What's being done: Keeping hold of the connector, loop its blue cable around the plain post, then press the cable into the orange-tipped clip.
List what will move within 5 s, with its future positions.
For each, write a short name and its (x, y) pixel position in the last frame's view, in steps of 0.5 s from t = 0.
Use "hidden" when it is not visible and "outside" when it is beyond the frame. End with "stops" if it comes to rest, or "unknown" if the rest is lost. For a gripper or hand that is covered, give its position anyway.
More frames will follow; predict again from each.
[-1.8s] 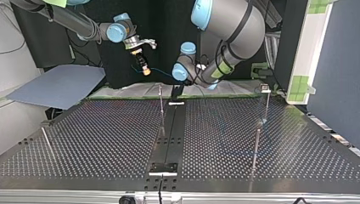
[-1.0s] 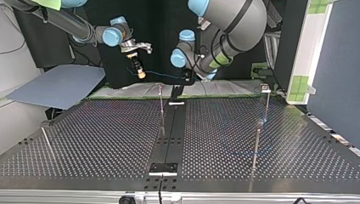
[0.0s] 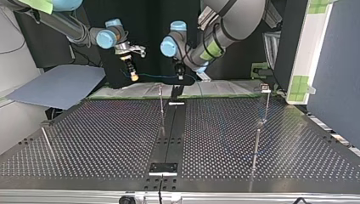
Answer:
blue cable with connector: (208, 109) (206, 109) (204, 109) (202, 110) (202, 112) (202, 114) (202, 116) stops
robot's left gripper: (181, 79) (176, 80) (175, 81) (173, 86) (174, 90) (174, 95) (176, 100) (178, 104) (177, 108) (177, 109) (180, 105)
robot's right gripper: (135, 77) (131, 80) (127, 83) (125, 84) (125, 85) (123, 88) (122, 92) (122, 94) (121, 97) stops

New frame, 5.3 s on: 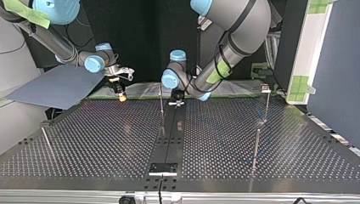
robot's left gripper: (180, 102) (179, 95) (172, 88) (160, 77) (160, 78) (166, 79) (169, 79) stops

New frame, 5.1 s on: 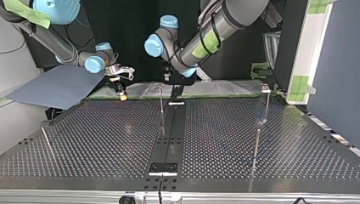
blue cable with connector: (200, 114) (200, 114) (200, 115) (200, 116) (200, 116) (199, 116) (198, 116) (195, 115) (193, 113) (190, 111) (187, 109)
robot's left gripper: (168, 77) (164, 75) (167, 74) (172, 73) (175, 64) (186, 55) (193, 45) stops
robot's right gripper: (124, 96) (123, 96) (124, 96) (126, 96) (127, 95) (122, 96) (115, 100) (107, 107) (94, 114) (77, 122) (60, 120)

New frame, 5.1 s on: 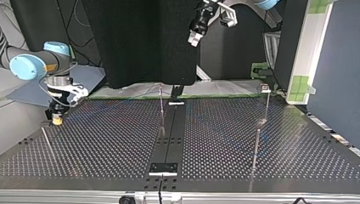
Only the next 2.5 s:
robot's right gripper: (60, 119) (62, 117) (67, 117) stops

